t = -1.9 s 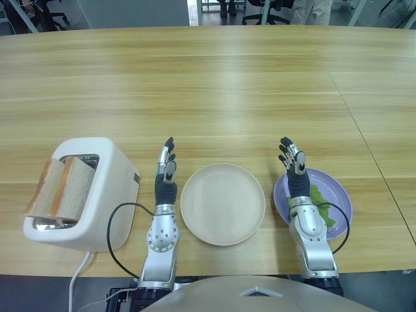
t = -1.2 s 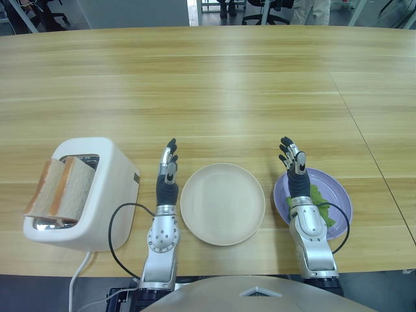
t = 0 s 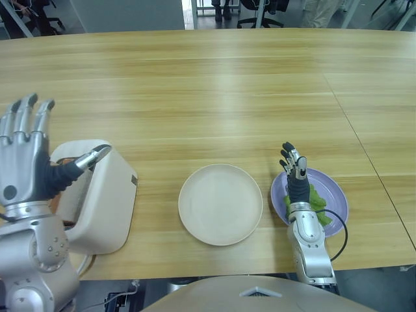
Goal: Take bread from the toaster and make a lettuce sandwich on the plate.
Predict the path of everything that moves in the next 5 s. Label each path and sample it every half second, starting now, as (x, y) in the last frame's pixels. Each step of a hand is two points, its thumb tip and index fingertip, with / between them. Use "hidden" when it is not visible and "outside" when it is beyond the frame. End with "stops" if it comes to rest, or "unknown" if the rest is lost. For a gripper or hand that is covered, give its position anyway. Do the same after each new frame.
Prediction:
white bread slice: (49, 194) (47, 194) (48, 194) (49, 194) (46, 196) (36, 196) (38, 190) (27, 172) (18, 144) (56, 125) (143, 134)
white bread slice: (72, 194) (70, 195) (70, 195) (72, 194) (69, 194) (54, 197) (62, 198) stops
left robot hand: (110, 147)/(52, 101) (58, 174)/(2, 149) (43, 181)/(0, 159) (62, 190)/(14, 172) (43, 194)/(6, 182) (33, 204)/(15, 189) (37, 191)/(21, 178) (15, 173)/(3, 159) (4, 154)/(0, 138) (36, 129)/(22, 118) (124, 132)/(111, 121)
right robot hand: (302, 158)/(287, 143) (310, 158)/(295, 144) (313, 159)/(298, 145) (315, 159)/(300, 144) (318, 159)/(302, 145) (319, 160)/(304, 146) (319, 160)/(303, 145) (317, 158)/(301, 144) (315, 157)/(299, 143) (313, 157)/(297, 142) (309, 154)/(292, 139)

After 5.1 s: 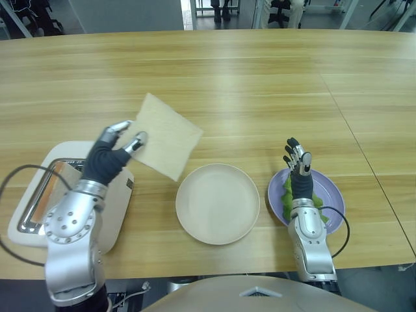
white bread slice: (162, 136) (205, 155) (220, 170) (228, 189) (218, 192) (222, 194) (214, 195) (207, 197) stops
beige plate: (218, 204) (218, 204) (219, 204) (219, 204) (219, 204) (218, 204) (210, 205) (202, 205) stops
left robot hand: (144, 134)/(132, 122) (190, 152)/(181, 143) (205, 169)/(196, 163) (216, 187)/(207, 181) (207, 189)/(198, 183) (207, 186)/(198, 178) (196, 175)/(186, 162) (184, 163)/(174, 146) (196, 161)/(181, 139) (193, 166)/(172, 142) (187, 168)/(164, 144)
right robot hand: (307, 153)/(291, 138) (305, 144)/(287, 128) (302, 142)/(283, 125) (303, 141)/(283, 124) (304, 142)/(283, 126) (304, 142)/(283, 125) (300, 143)/(283, 127) (296, 145)/(283, 129) (306, 155)/(319, 127) (301, 183)/(315, 153) (299, 198)/(311, 168)

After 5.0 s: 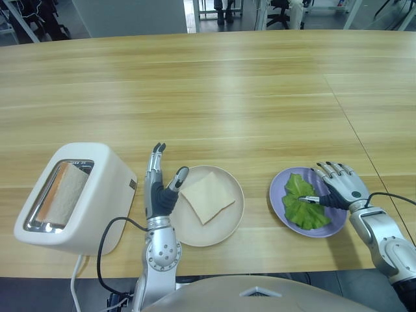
green lettuce leaf: (304, 203) (310, 203) (314, 202) (308, 189) (292, 175) (266, 170) (240, 175) (226, 185) (216, 194) (211, 198) (211, 197)
left robot hand: (187, 168)/(164, 144) (185, 167)/(162, 144) (184, 167)/(161, 144) (187, 165)/(164, 141) (190, 163)/(169, 139) (193, 160)/(172, 134) (191, 152)/(171, 126) (192, 148)/(172, 122) (194, 145)/(175, 119) (193, 146)/(177, 119) (192, 148)/(178, 122)
right robot hand: (299, 198)/(311, 168) (305, 203)/(310, 182) (311, 201)/(311, 186) (305, 187)/(303, 173) (289, 175)/(288, 160) (265, 170)/(264, 155) (237, 177)/(236, 160) (224, 188)/(221, 171) (214, 199)/(210, 182) (225, 190)/(217, 173) (249, 167)/(235, 151)

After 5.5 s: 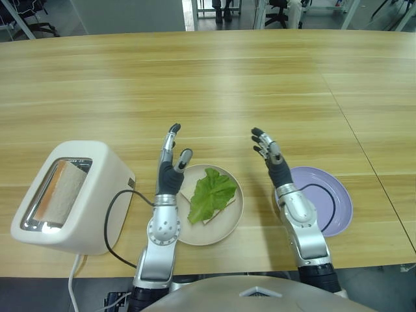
white bread slice: (64, 196) (64, 196) (62, 196) (61, 196) (61, 196) (61, 196) (61, 197) (57, 190) (49, 174) (69, 159) (108, 145)
left robot hand: (190, 150)/(179, 125) (155, 152)/(146, 123) (111, 150)/(80, 114) (77, 161)/(31, 124) (55, 182)/(8, 150) (55, 193)/(24, 170) (53, 202)/(37, 183) (43, 194)/(35, 179) (33, 166)/(28, 153) (50, 143)/(48, 133) (85, 125)/(85, 116)
right robot hand: (274, 144)/(254, 129) (288, 147)/(266, 136) (298, 151)/(277, 141) (301, 153)/(280, 142) (299, 152)/(279, 142) (297, 151)/(278, 141) (296, 151)/(278, 141) stops

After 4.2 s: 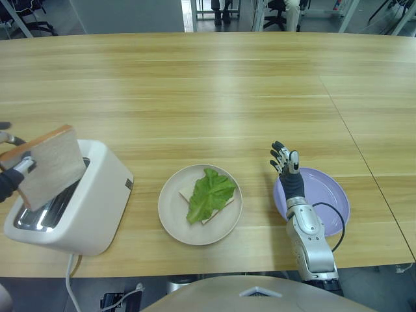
white bread slice: (46, 167) (85, 153) (124, 140) (165, 142) (199, 164) (208, 176) (208, 183) (210, 188) stops
left robot hand: (29, 154)/(25, 143) (64, 136)/(63, 126) (100, 118)/(100, 109) (139, 121)/(140, 115) (174, 150)/(174, 146) (187, 164)/(185, 161) (189, 171)/(187, 169) (192, 175)/(190, 173) (190, 179)/(188, 177) (187, 179)/(183, 177) (178, 166)/(168, 160)
right robot hand: (294, 151)/(276, 142) (294, 150)/(276, 140) (294, 148)/(276, 138) (292, 147)/(276, 134) (269, 158)/(264, 132) (234, 189)/(236, 147) (219, 223)/(210, 176) (209, 241)/(194, 194) (210, 235)/(200, 192) (211, 229)/(205, 190) (211, 227)/(207, 189)

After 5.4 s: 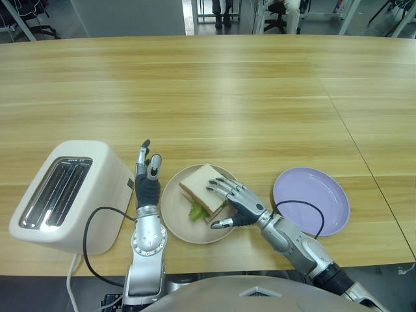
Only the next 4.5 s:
white bread slice: (209, 196) (209, 196) (210, 196) (210, 197) (210, 198) (210, 198) (210, 193) (210, 181) (211, 164) (212, 146)
white bread slice: (209, 189) (211, 186) (212, 185) (212, 186) (213, 187) (213, 187) (212, 183) (212, 171) (214, 156) (213, 139)
green lettuce leaf: (211, 196) (211, 196) (211, 196) (212, 196) (212, 197) (212, 197) (211, 193) (211, 180) (212, 163) (212, 145)
beige plate: (202, 203) (203, 204) (203, 204) (203, 205) (204, 205) (204, 205) (204, 201) (204, 188) (205, 170) (205, 151)
left robot hand: (157, 155)/(148, 140) (152, 166)/(151, 138) (174, 184)/(177, 164) (195, 216)/(200, 208) (200, 240)/(204, 233) (200, 253)/(204, 248) (202, 256)/(207, 250) (205, 235)/(209, 229) (207, 207)/(210, 202) (212, 184)/(215, 179)
right robot hand: (211, 226)/(207, 189) (223, 204)/(217, 165) (237, 186)/(231, 162) (243, 207)/(238, 200) (238, 231)/(236, 228) (233, 241)/(230, 239) (228, 235)/(225, 234) (224, 210)/(222, 209) (224, 189)/(222, 187) (228, 162)/(226, 160)

